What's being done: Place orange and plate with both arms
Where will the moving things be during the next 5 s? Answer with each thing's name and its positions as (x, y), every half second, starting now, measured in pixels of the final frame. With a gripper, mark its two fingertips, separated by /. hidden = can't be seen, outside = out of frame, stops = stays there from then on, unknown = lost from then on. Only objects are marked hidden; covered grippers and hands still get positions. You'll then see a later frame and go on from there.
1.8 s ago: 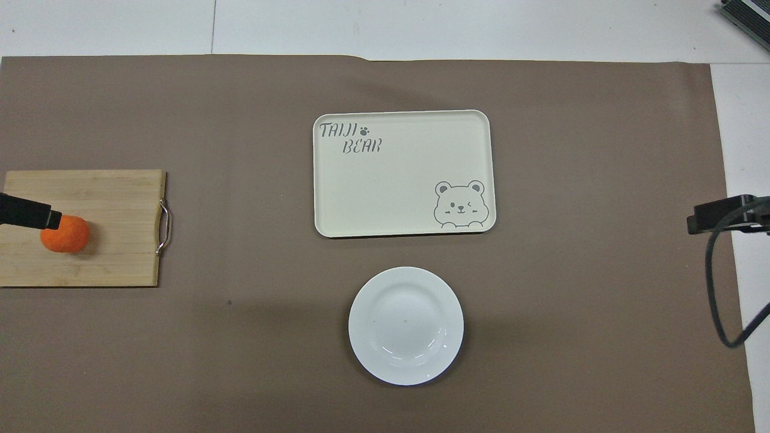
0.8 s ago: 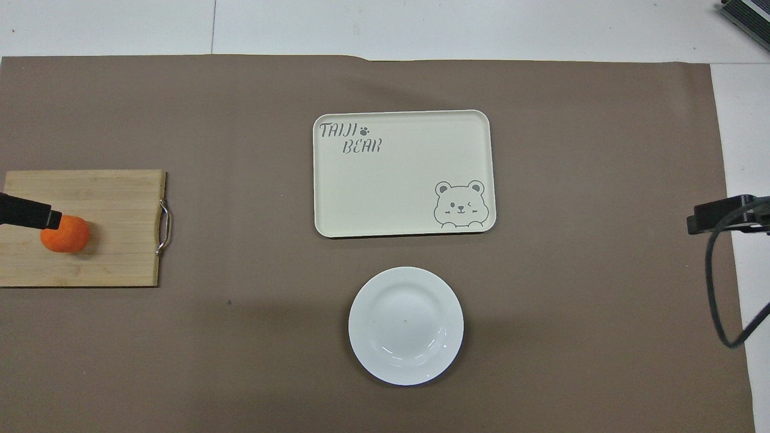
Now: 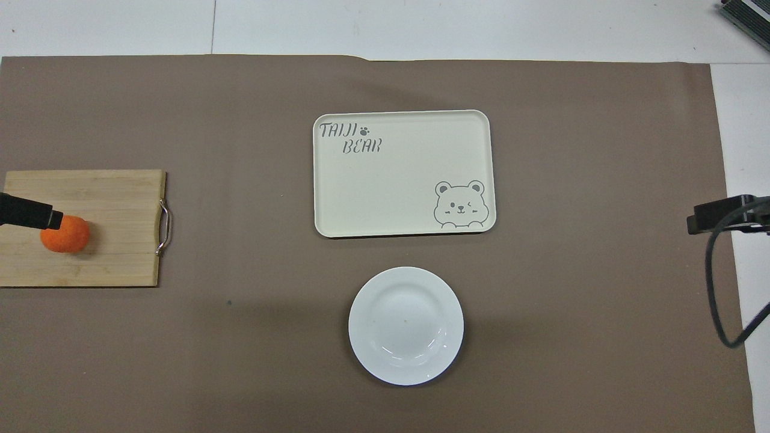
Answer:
robot's left gripper: (56, 221)/outside (56, 221)/outside (58, 221)/outside (58, 221)/outside (59, 221)/outside (59, 221)/outside (55, 212)/outside (34, 197)/outside outside (17, 182)/outside (58, 207)/(12, 198)

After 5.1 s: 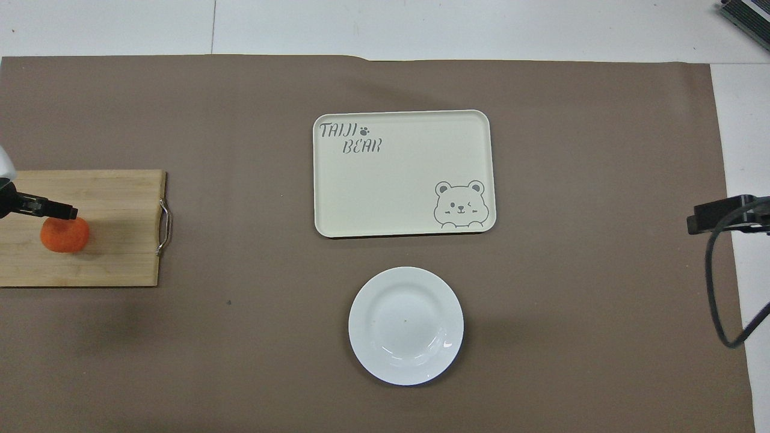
orange: (65, 233) (65, 233) (69, 233) (79, 228) (159, 241) (267, 273) hidden hidden hidden (403, 351) (391, 347)
robot's left gripper: (71, 213)/(28, 205) (83, 239)/(41, 232) (79, 241)/(47, 235) (85, 235)/(51, 227) (161, 255)/(128, 240) (287, 282)/(250, 270) (390, 326)/(354, 315) (428, 339)/(394, 328) (431, 340)/(389, 328) (418, 304)/(370, 297) (339, 232)/(287, 221)

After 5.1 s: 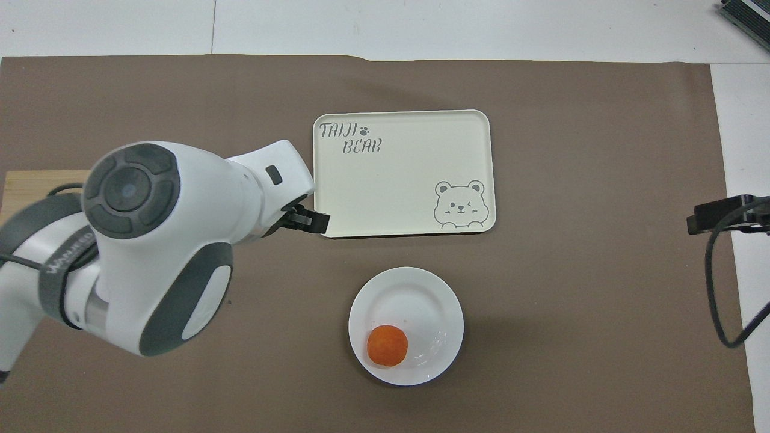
robot's left gripper: (316, 220)/(263, 206) (208, 206)/(150, 188) (114, 213)/(50, 195) (102, 217)/(37, 199) (84, 215)/(15, 200) (69, 214)/outside stops
robot's right gripper: (765, 228)/(693, 226) outside/(698, 226) (713, 232)/(654, 228) (603, 240)/(565, 235) (538, 260)/(512, 256) (493, 285)/(474, 286) (458, 304)/(439, 307) (460, 315)/(441, 318) (452, 322)/(439, 324) (444, 324)/(443, 324) (443, 321)/(442, 321)

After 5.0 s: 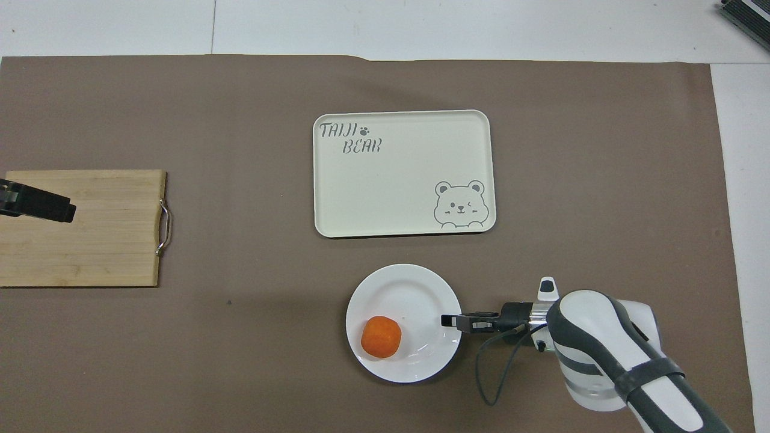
orange: (381, 337) (376, 337) (381, 304) (378, 241) (400, 176) (386, 160) (373, 161) (369, 168) (374, 186) (382, 197) (380, 196)
white plate: (403, 324) (399, 320) (399, 286) (401, 238) (410, 180) (406, 146) (398, 157) (394, 168) (395, 177) stops
robot's right gripper: (443, 321)/(442, 321) (439, 318)/(438, 318) (437, 290)/(436, 290) (442, 244)/(441, 244) (451, 190)/(450, 189) (446, 158)/(445, 157) (432, 163)/(432, 163) (432, 174)/(431, 173) (434, 186)/(432, 184) (480, 170)/(454, 165) (554, 159)/(511, 158)

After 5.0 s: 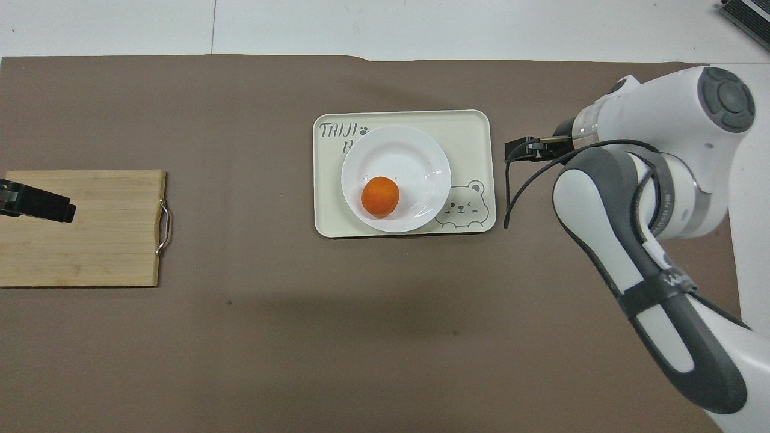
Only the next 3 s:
robot's right gripper: (551, 159)/(508, 158) (648, 184)/(595, 182) (708, 216)/(648, 212) (762, 232)/(692, 228) outside/(702, 231) outside/(711, 229) outside/(715, 228)

